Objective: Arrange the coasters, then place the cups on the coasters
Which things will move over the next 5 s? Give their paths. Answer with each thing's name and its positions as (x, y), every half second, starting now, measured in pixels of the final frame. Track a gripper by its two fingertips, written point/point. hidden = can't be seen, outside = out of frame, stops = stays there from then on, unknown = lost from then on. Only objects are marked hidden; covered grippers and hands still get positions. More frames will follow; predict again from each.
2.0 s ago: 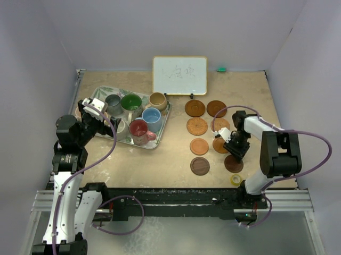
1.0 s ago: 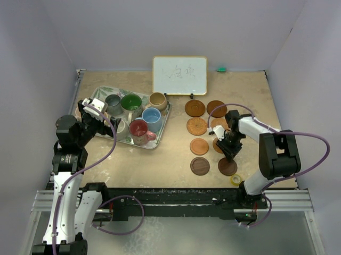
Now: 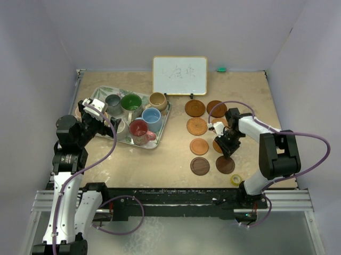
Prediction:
robot's left gripper: (100, 108)/(121, 118) (101, 108)/(121, 119) (101, 108)/(121, 119) (101, 108)/(121, 119) (98, 108)/(119, 118) (91, 106)/(113, 113) (91, 102)/(112, 109) (97, 103)/(117, 109) (100, 102)/(118, 107) (109, 100)/(123, 103) (119, 103)/(128, 104)
robot's right gripper: (225, 158)/(227, 155) (227, 158)/(229, 155) (230, 159)/(232, 156) (230, 160)/(233, 156) (225, 143)/(232, 134) (220, 125)/(235, 114) (222, 121)/(240, 110) (225, 120)/(244, 110) stops

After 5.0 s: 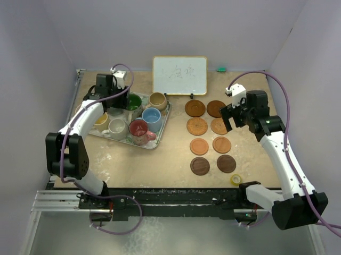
cream mug with green interior: (132, 107) (132, 107) (133, 107) (134, 107) (134, 107) (135, 106) (136, 105) (137, 104) (137, 104) (137, 103) (135, 97)
robot's left gripper: (119, 102)/(129, 104) (122, 105)/(129, 106) (123, 107)/(129, 108) (125, 107)/(128, 107) (125, 105)/(127, 105) (126, 98)/(127, 98) (127, 100)/(130, 101) (129, 101)/(131, 101) (129, 101)/(131, 101) (129, 100)/(131, 100) (126, 92)/(127, 92)
robot's right gripper: (225, 122)/(243, 112) (224, 122)/(242, 112) (223, 122)/(240, 112) (222, 124)/(239, 113) (222, 124)/(239, 113) (220, 124)/(237, 113) (219, 125)/(236, 114) (220, 126)/(236, 115) (220, 126)/(236, 115) (218, 124)/(234, 113) (209, 112)/(224, 102)

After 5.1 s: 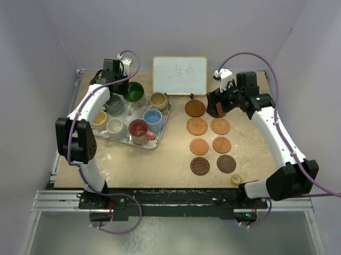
cream mug with green interior: (135, 96) (147, 87) (164, 86) (177, 93) (180, 95) (182, 98) (184, 100) (191, 102) (214, 95) (219, 98) (218, 99)
robot's left gripper: (126, 91)/(127, 91) (130, 80)/(131, 80) (162, 79)/(163, 80) (170, 86)/(172, 86) (171, 85)/(173, 85) (172, 87)/(174, 88) (177, 87)/(178, 87) (174, 81)/(182, 84) (156, 81)/(169, 89) (149, 84)/(163, 95) (148, 84)/(162, 95)
robot's right gripper: (207, 110)/(222, 101) (188, 90)/(202, 81) (183, 86)/(196, 80) (188, 83)/(200, 80) (184, 89)/(195, 87) (186, 92)/(193, 91) (191, 96)/(193, 96) (196, 98)/(197, 97) (223, 91)/(224, 91) (227, 95)/(229, 95) (226, 95)/(227, 95)

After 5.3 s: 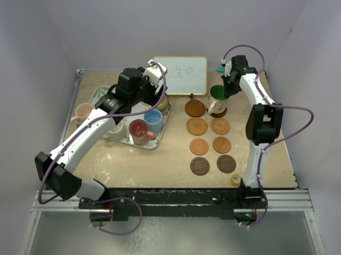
robot's right gripper: (226, 96)/(227, 95) (226, 97)/(227, 96) (225, 97)/(227, 97) (226, 97)/(227, 97) (226, 98)/(228, 97) (226, 99)/(228, 99) (226, 98)/(227, 98) (226, 98)/(227, 98) (226, 98)/(227, 98) (225, 97)/(228, 96) (225, 90)/(231, 89)

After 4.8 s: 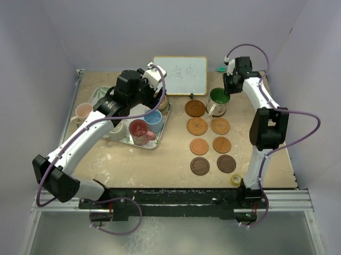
robot's left gripper: (147, 85)/(160, 97) (127, 86)/(142, 95) (123, 103)/(137, 112) (126, 125)/(136, 128) (132, 130)/(137, 131) (135, 129)/(136, 130) (131, 125)/(133, 126) (133, 119)/(133, 120) (136, 120)/(136, 122) (139, 122)/(138, 123) (142, 121)/(141, 124)
robot's right gripper: (225, 93)/(230, 92) (226, 82)/(237, 80) (227, 96)/(241, 93) (225, 110)/(238, 107) (225, 112)/(238, 109) stops

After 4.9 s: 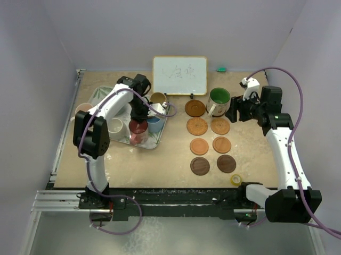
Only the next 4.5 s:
pink mug with red interior: (139, 131) (138, 131) (138, 131) (138, 131) (137, 132) (134, 125) (146, 115) (162, 107) (176, 103) (185, 100)
robot's left gripper: (142, 122)/(142, 124) (138, 111)/(139, 120) (130, 118)/(136, 125) (132, 124)/(135, 128) (133, 126)/(134, 127) (129, 120)/(130, 121) (132, 102)/(134, 104) (163, 97)/(164, 98) (175, 93)/(176, 95) (184, 94)/(185, 95)
robot's right gripper: (226, 113)/(238, 109) (226, 113)/(239, 109) (226, 113)/(239, 109) (226, 113)/(238, 109) (226, 113)/(238, 109) (226, 113)/(239, 109) (226, 113)/(244, 108) (228, 113)/(247, 107) stops

